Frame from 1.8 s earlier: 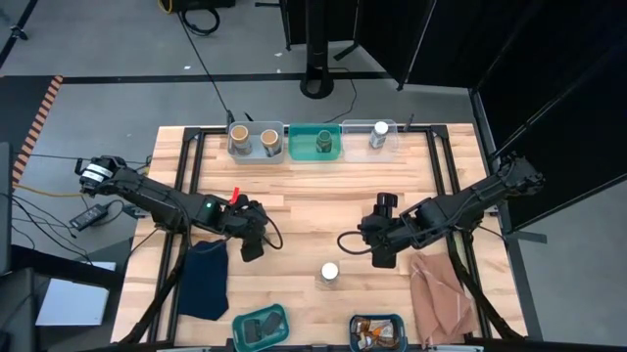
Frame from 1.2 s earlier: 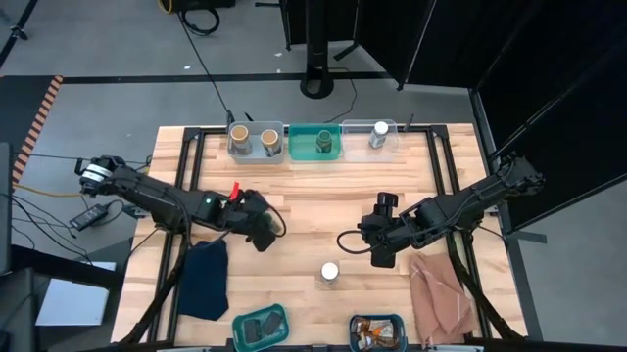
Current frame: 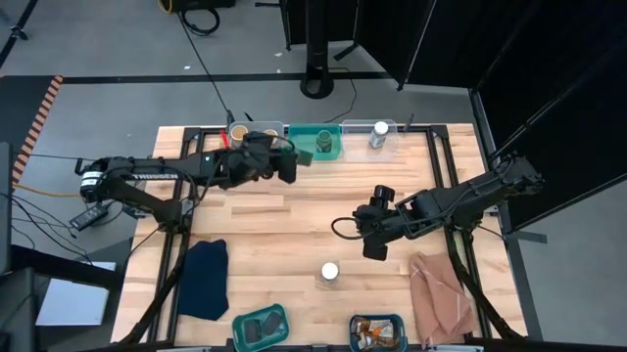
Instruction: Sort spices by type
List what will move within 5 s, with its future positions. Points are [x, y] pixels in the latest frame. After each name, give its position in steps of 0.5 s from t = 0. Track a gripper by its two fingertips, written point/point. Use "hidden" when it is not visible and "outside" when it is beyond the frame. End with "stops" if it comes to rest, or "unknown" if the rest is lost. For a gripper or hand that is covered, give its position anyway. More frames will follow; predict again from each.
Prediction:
green spice jar: [301, 156] hidden hidden hidden [303, 135] [302, 137] stops
robot's left gripper: [285, 149]/[295, 153] [285, 129]/[294, 131] [295, 122]/[305, 125] [299, 115]/[309, 120] [300, 119]/[307, 127] [303, 122]/[307, 132] [304, 125]/[306, 135] [304, 130]/[306, 140] [303, 127]/[305, 140] [302, 119]/[305, 135] [306, 106]/[308, 125]
robot's right gripper: [359, 232]/[363, 213] [357, 225]/[362, 207] [356, 225]/[361, 207] [355, 224]/[361, 206] [355, 224]/[360, 206] [353, 220]/[360, 202] [353, 219]/[360, 202] [353, 219]/[360, 202] [353, 220]/[360, 202] [352, 221]/[360, 201] [348, 226]/[355, 206]

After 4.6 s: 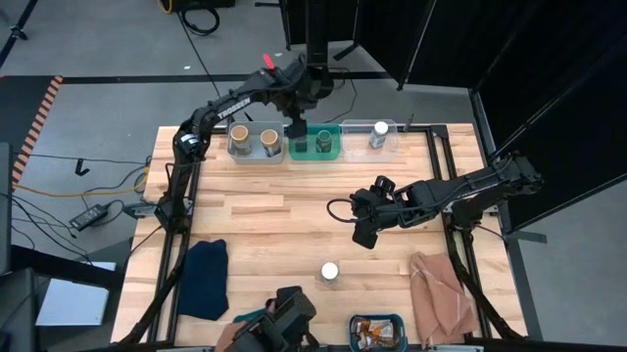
robot's left gripper: [304, 113]/[306, 129] [305, 113]/[306, 133] [295, 159]/[296, 185] [274, 198]/[278, 228] [254, 222]/[263, 251] [251, 231]/[261, 260] [250, 230]/[259, 258] [249, 229]/[258, 257] [246, 222]/[257, 249] [250, 206]/[262, 232] [244, 186]/[258, 211]
robot's right gripper: [352, 221]/[360, 201] [345, 229]/[350, 208] [326, 257]/[324, 233] [323, 280]/[316, 256] [327, 284]/[319, 260] [327, 286]/[320, 263] [329, 283]/[323, 265] [328, 277]/[325, 263] [321, 240]/[321, 226] [333, 184]/[339, 172] [351, 145]/[362, 138]

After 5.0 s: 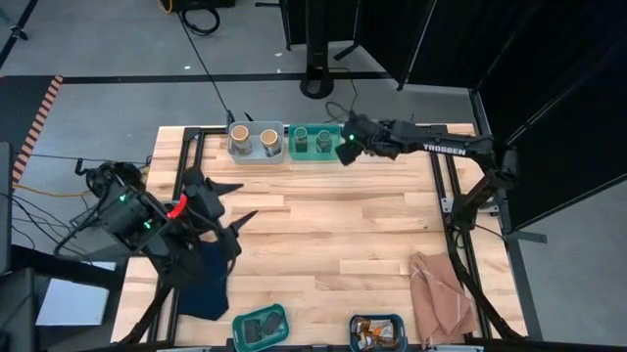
robot's left gripper: [244, 186]/[258, 211] [243, 174]/[258, 199] [236, 167]/[251, 191] [235, 166]/[249, 191] [228, 159]/[241, 184] [227, 158]/[241, 183] [227, 157]/[241, 182] [227, 157]/[241, 182] [226, 157]/[241, 181] [224, 155]/[238, 178] [211, 139]/[227, 161]
robot's right gripper: [351, 145]/[362, 138] [361, 123]/[373, 122] [358, 126]/[369, 122] [357, 133]/[365, 126] [351, 147]/[356, 137] [348, 151]/[351, 141] [347, 148]/[349, 138] [347, 152]/[349, 142] [348, 155]/[351, 141] [350, 151]/[354, 136] [360, 138]/[364, 122]

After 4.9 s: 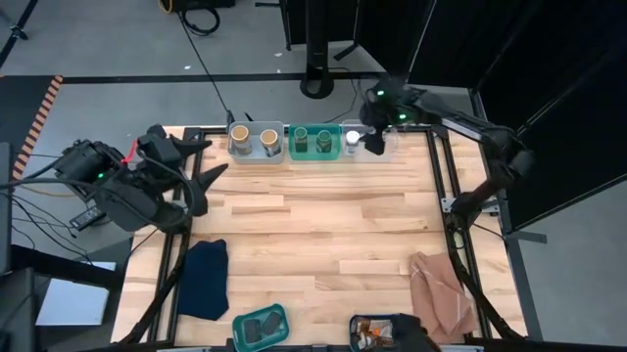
robot's left gripper: [214, 143]/[229, 165] [211, 139]/[227, 161] [199, 129]/[214, 150] [198, 145]/[208, 162] [215, 170]/[218, 185] [216, 181]/[214, 204] [214, 179]/[211, 199] [228, 209]/[220, 226] [228, 220]/[216, 238] [205, 258]/[183, 275] [207, 267]/[186, 283]
robot's right gripper: [358, 142]/[361, 126] [389, 121]/[397, 102] [412, 154]/[412, 134] [419, 180]/[408, 166] [434, 187]/[421, 171] [400, 190]/[396, 174] [396, 197]/[392, 181] [387, 208]/[385, 192] [380, 213]/[381, 196] [382, 223]/[379, 205] [382, 224]/[378, 205]

